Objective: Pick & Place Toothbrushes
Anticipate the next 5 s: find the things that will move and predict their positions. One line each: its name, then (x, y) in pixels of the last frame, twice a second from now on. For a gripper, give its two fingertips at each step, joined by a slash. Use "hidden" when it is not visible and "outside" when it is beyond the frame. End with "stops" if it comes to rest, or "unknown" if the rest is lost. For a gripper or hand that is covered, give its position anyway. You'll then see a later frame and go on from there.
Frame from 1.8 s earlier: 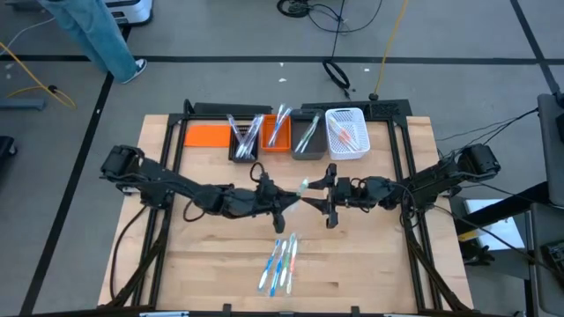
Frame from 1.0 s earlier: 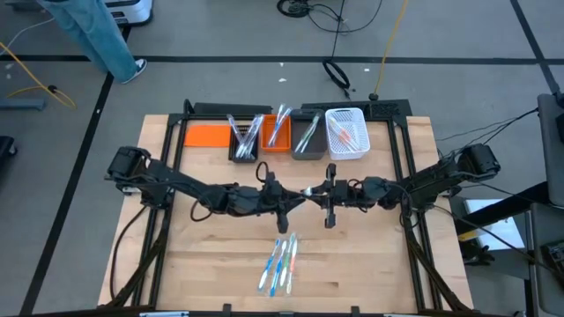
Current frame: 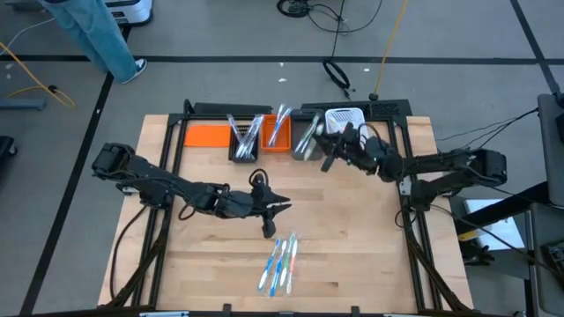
green wrapped toothbrush: (313, 142) (314, 129) (312, 130) (310, 131) (309, 131) (308, 129) (308, 131) stops
robot's left gripper: (290, 200)/(292, 204) (291, 196)/(292, 200) (291, 196)/(292, 200) (291, 194)/(292, 199) (291, 194)/(292, 199) (291, 194)/(292, 199) (289, 195)/(291, 200) (286, 204)/(288, 208) (283, 210)/(285, 214) (272, 235)/(274, 239) (273, 254)/(275, 258)
robot's right gripper: (312, 134)/(313, 133) (317, 116)/(317, 116) (313, 118)/(313, 118) (307, 121)/(307, 121) (304, 126)/(306, 124) (304, 123)/(311, 119) (305, 120)/(311, 116) (297, 152)/(300, 144) (295, 195)/(295, 185) (301, 229)/(300, 217) (302, 231)/(302, 219)

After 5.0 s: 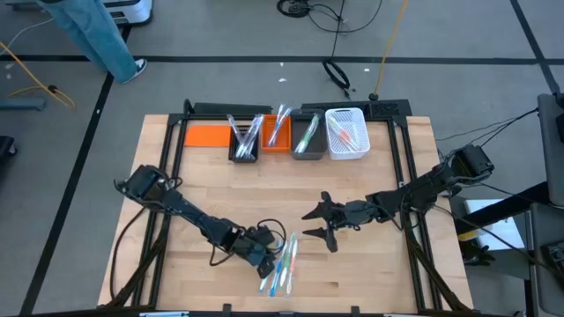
blue and white wrapped toothbrush: (271, 265) (271, 263) (273, 257) (277, 247) (280, 237) (281, 237) (282, 236) (284, 238) (276, 223) (286, 222) (289, 220)
robot's left gripper: (273, 254)/(275, 258) (276, 256)/(276, 257) (275, 253)/(275, 253) (281, 247)/(281, 247) (276, 243)/(276, 243) (276, 238)/(279, 243) (278, 236)/(282, 242) (279, 239)/(280, 240) (273, 226)/(273, 226) (283, 226)/(283, 226) (285, 225)/(285, 225)

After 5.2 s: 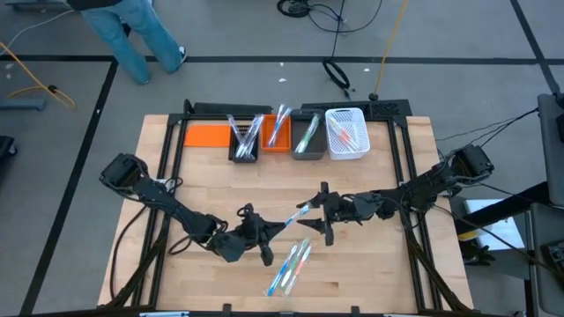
blue and white wrapped toothbrush: (290, 219) (292, 218) (292, 218) (292, 212) (293, 205) (294, 203) (297, 202) (294, 194) (286, 172) (277, 139) (273, 121)
robot's left gripper: (286, 225)/(286, 225) (288, 221)/(288, 221) (287, 220)/(288, 222) (286, 214)/(289, 221) (289, 202)/(293, 210) (297, 199)/(300, 207) (301, 202)/(301, 203) (300, 198)/(300, 198) (289, 176)/(289, 176) (279, 146)/(279, 146) (272, 128)/(273, 128)
robot's right gripper: (297, 220)/(297, 207) (296, 211)/(296, 210) (297, 212)/(297, 211) (309, 195)/(309, 194) (302, 194)/(302, 193) (300, 195)/(300, 194) (299, 196)/(299, 195) (304, 196)/(305, 186) (314, 200)/(315, 188) (315, 209)/(315, 198) (312, 215)/(312, 204)

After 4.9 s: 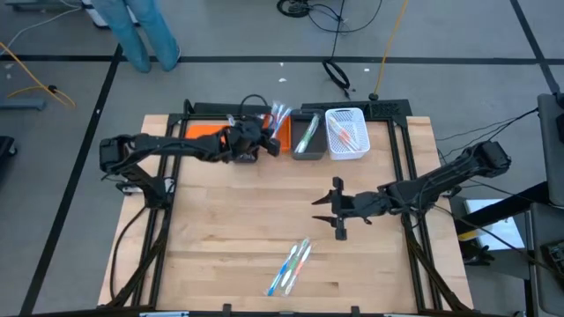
robot's left gripper: (273, 130)/(273, 130) (272, 127)/(273, 127) (271, 125)/(272, 125) (272, 129)/(273, 130) (271, 128)/(275, 130) (272, 127)/(277, 129) (288, 167)/(291, 171) (283, 216)/(286, 221) (274, 246)/(277, 251) (279, 265)/(281, 270) (283, 271)/(284, 274)

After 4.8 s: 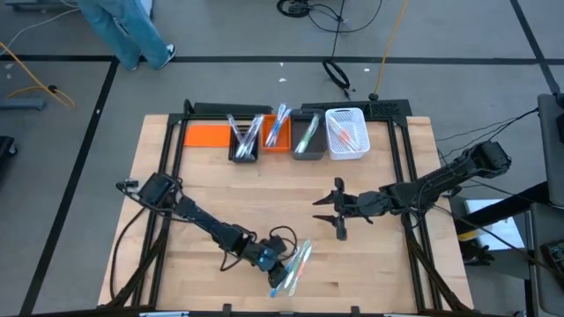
bright blue wrapped toothbrush: (285, 270) (289, 255) (293, 240) (297, 226) (302, 223) (304, 221) (309, 213) (312, 194) (307, 179) (302, 170) (300, 171)
robot's left gripper: (283, 269)/(286, 274) (283, 268)/(283, 269) (288, 239)/(288, 239) (296, 226)/(296, 226) (302, 225)/(302, 225) (302, 222)/(302, 222) (298, 219)/(300, 224) (292, 215)/(295, 224) (292, 204)/(296, 212) (285, 180)/(291, 186) (292, 175)/(297, 182)
robot's right gripper: (313, 215)/(313, 205) (313, 215)/(313, 205) (314, 218)/(313, 207) (312, 222)/(311, 211) (306, 226)/(304, 215) (304, 221)/(304, 220) (307, 220)/(306, 219) (311, 189)/(311, 188) (305, 167)/(305, 166) (297, 171)/(297, 170) (295, 170)/(295, 170)

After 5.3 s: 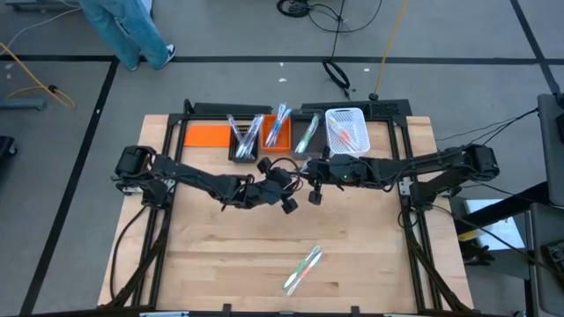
bright blue wrapped toothbrush: (300, 171) (300, 171) (300, 171) (296, 166) (291, 161) (289, 159) (292, 168) stops
robot's left gripper: (294, 172)/(299, 179) (296, 175)/(296, 175) (293, 173)/(293, 173) (290, 171)/(290, 171) (277, 156)/(277, 157) (273, 140)/(273, 140) (285, 169)/(285, 170) (280, 170)/(282, 178) (277, 165)/(281, 175) (278, 169)/(280, 177) (279, 175)/(280, 176)
robot's right gripper: (294, 172)/(294, 171) (294, 173)/(294, 172) (294, 173)/(295, 172) (296, 178)/(297, 169) (309, 180)/(311, 169) (309, 195)/(309, 185) (312, 205)/(312, 194) (311, 205)/(311, 194) (311, 209)/(311, 198) stops

